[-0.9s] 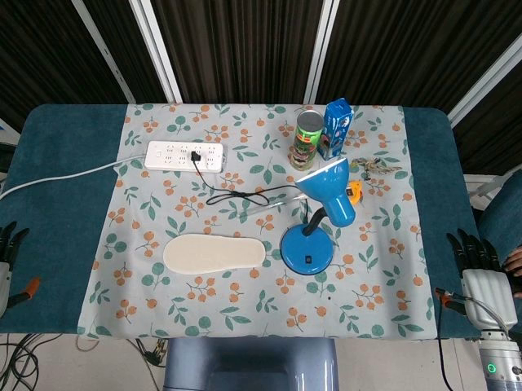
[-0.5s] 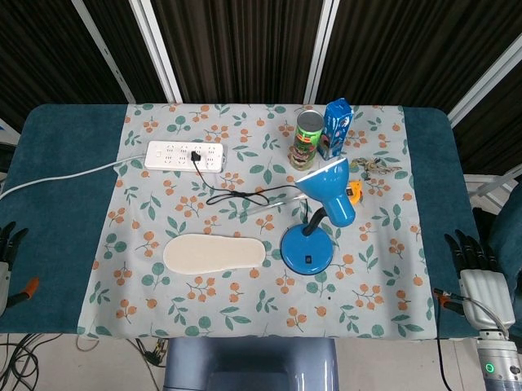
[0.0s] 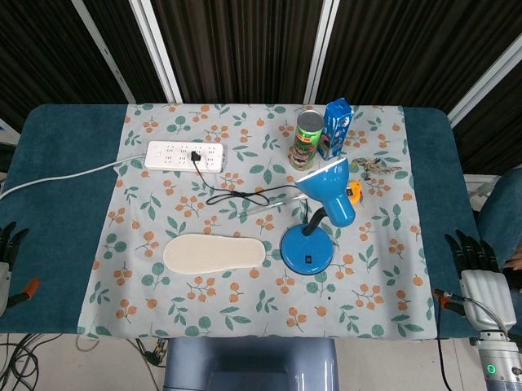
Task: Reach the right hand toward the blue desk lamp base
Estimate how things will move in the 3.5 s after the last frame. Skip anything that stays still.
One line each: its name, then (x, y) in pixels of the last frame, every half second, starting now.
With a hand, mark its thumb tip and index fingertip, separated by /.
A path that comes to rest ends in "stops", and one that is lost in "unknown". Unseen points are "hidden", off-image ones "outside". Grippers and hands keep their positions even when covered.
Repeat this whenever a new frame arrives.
right robot hand: (435, 292)/(445, 235) (426, 297)/(431, 239) (383, 292)/(375, 243) (336, 299)/(324, 258) (322, 296)/(308, 258) (318, 294)/(307, 258) (316, 294)/(306, 258) (321, 286)/(311, 251)
human hand: (517, 281)/(512, 269) (494, 279)/(497, 262) (502, 279)/(507, 266) (520, 279)/(507, 263) (515, 277)/(501, 258) stops

